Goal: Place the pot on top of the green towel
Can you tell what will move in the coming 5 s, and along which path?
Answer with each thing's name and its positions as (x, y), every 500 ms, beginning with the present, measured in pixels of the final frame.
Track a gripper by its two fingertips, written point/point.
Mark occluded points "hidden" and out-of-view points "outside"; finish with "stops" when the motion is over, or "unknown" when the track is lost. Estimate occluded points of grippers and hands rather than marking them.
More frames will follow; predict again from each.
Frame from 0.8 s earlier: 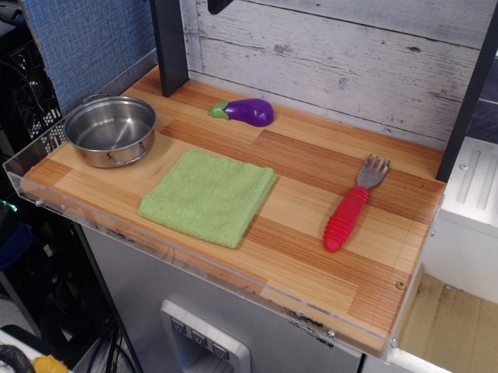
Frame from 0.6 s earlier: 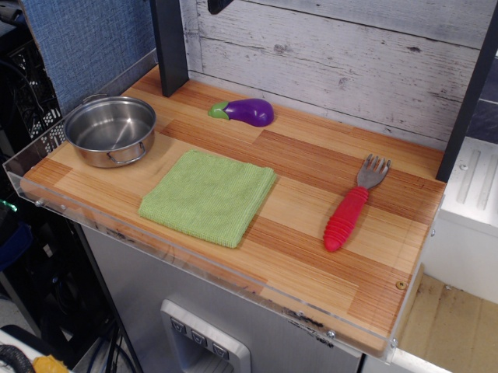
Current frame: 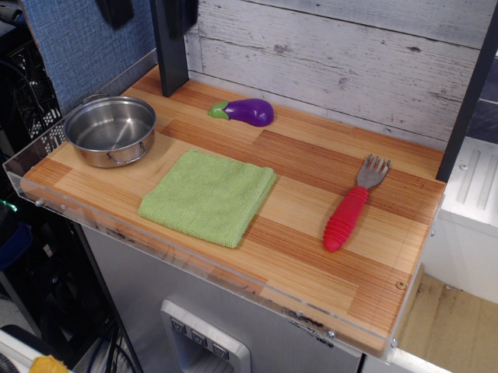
silver metal pot: (111, 131) (111, 131) (111, 131) (111, 131) (101, 126) (90, 118) (78, 111) (106, 105) (156, 116) (182, 155) (190, 180)
black robot gripper: (116, 28)/(176, 37) (96, 61)/(151, 72) (110, 97)/(160, 109) (123, 126)/(168, 138) (120, 127)/(156, 138) (115, 124)/(141, 132) (110, 120)/(125, 126) (144, 117)/(154, 122) (197, 132)/(208, 137) (220, 175)/(232, 181) (217, 182)/(235, 188)

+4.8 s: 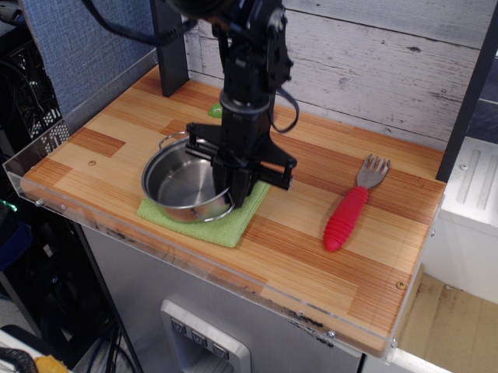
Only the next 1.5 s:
black robot gripper: (225, 202)/(237, 207) (204, 152)/(232, 160) (184, 101)/(226, 112) (163, 51)/(220, 65)

